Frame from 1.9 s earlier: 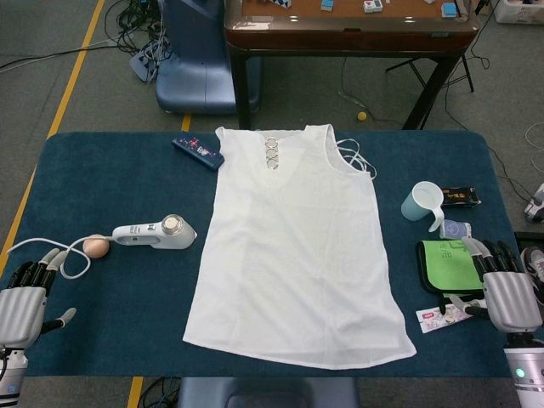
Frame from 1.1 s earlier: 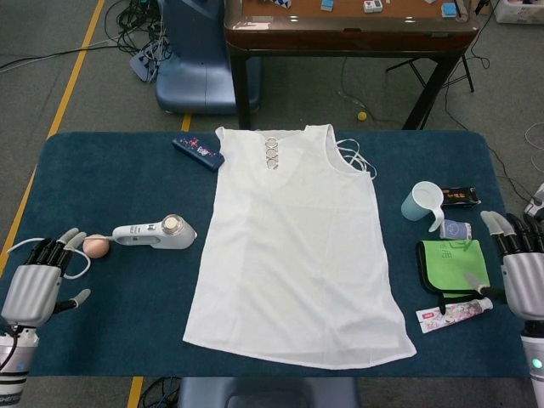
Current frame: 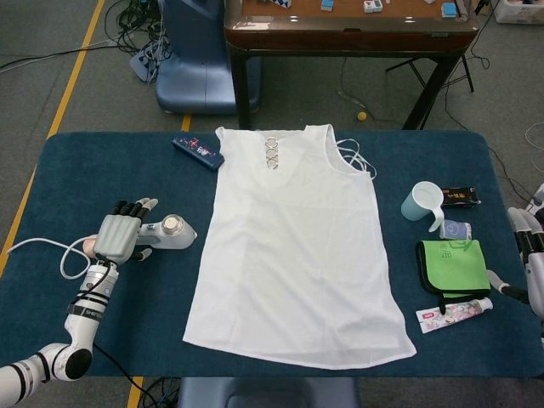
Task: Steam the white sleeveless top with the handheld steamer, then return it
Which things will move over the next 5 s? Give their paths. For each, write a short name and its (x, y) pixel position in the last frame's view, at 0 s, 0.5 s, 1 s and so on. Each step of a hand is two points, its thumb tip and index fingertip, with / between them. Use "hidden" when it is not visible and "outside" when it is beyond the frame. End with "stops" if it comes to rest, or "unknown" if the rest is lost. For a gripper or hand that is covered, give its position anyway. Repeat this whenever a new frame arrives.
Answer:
white handheld steamer: (157, 234) (157, 234) (157, 234) (157, 234) (157, 236) (159, 234) (164, 227) (183, 229) (213, 241) (237, 255) (252, 264)
peach-colored ball: (96, 247) (96, 247) (96, 247) (96, 247) (95, 249) (93, 255) (91, 259) (94, 258) (105, 250) (111, 244) (112, 241)
left robot hand: (150, 250)/(156, 201) (147, 245)/(151, 205) (144, 242)/(150, 208) (143, 241)/(145, 219) (145, 243)/(147, 224) (148, 241)/(150, 222) (152, 234)/(152, 215) (170, 236)/(172, 216) (198, 247)/(202, 225) (224, 258)/(230, 235) (241, 266)/(248, 245)
right robot hand: (487, 271)/(510, 209) (485, 274)/(506, 212) (486, 275)/(507, 213) (487, 276)/(507, 213) (486, 277)/(506, 215) (483, 276)/(502, 214) (473, 278)/(489, 216) (431, 293)/(428, 234) (377, 300)/(348, 273) (349, 306)/(320, 284) (341, 312)/(313, 293)

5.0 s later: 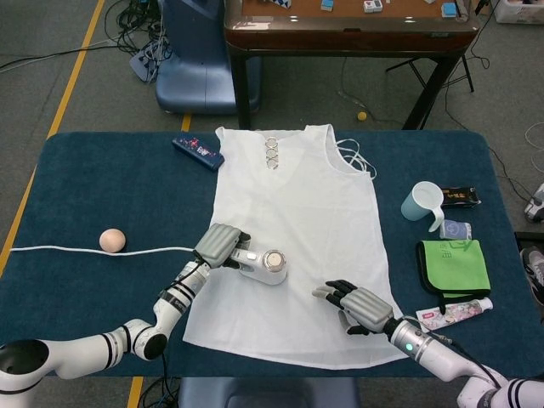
white handheld steamer: (252, 264) (250, 265) (244, 254) (225, 234) (212, 219) (236, 230) (248, 238) (242, 243) (238, 258) (235, 277) (230, 288)
peach-colored ball: (112, 241) (112, 241) (112, 241) (112, 241) (112, 241) (114, 233) (117, 218) (116, 209) stops
left robot hand: (241, 266)/(248, 245) (239, 267)/(247, 245) (234, 257)/(241, 236) (219, 239)/(222, 218) (207, 226)/(208, 206) (227, 236)/(230, 215) (239, 242)/(243, 221) (233, 247)/(237, 226) (229, 261)/(235, 241) (224, 279)/(232, 258) (217, 290)/(226, 269)
right robot hand: (341, 312)/(313, 293) (341, 316)/(314, 297) (342, 317)/(314, 298) (342, 317)/(314, 298) (342, 318)/(314, 299) (343, 319)/(315, 300) (345, 319)/(317, 299) (344, 320)/(316, 301) (346, 323)/(318, 304) (350, 325)/(321, 306) (350, 327)/(321, 308)

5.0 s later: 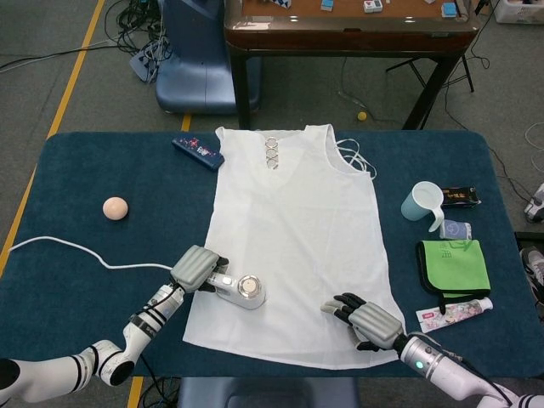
white handheld steamer: (230, 288) (224, 263) (218, 245) (225, 256) (238, 282) (232, 277) (211, 258) (188, 249) (162, 243) (151, 247) (152, 250)
left robot hand: (217, 290)/(226, 269) (213, 266)/(220, 246) (209, 249)/(213, 229) (214, 260)/(220, 239) (225, 284)/(235, 263) (220, 279)/(228, 258) (201, 261)/(207, 240) (178, 253)/(184, 233) (152, 250)/(156, 228) (140, 254)/(144, 226) (136, 258)/(145, 205)
right robot hand: (350, 327)/(321, 308) (351, 327)/(322, 307) (350, 327)/(321, 307) (348, 328)/(320, 308) (348, 329)/(320, 310) (349, 329)/(320, 310) (348, 329)/(320, 309) (348, 329)/(320, 309) (349, 326)/(320, 305) (352, 317)/(322, 294) (361, 307)/(332, 281)

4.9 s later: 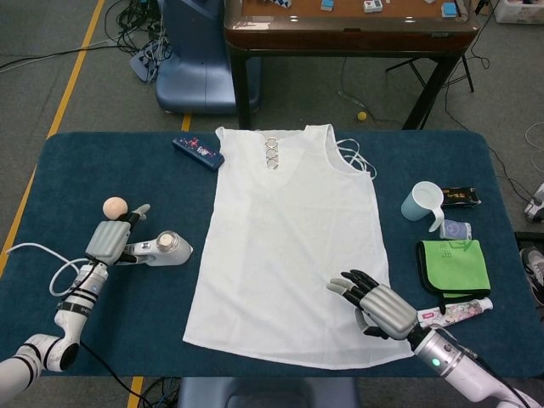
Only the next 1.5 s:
left robot hand: (138, 259)/(149, 206) (131, 254)/(130, 200) (103, 268)/(90, 210) (79, 296)/(60, 238)
right robot hand: (357, 309)/(327, 286) (375, 296)/(353, 263) (420, 280)/(413, 236) (456, 283)/(457, 236)

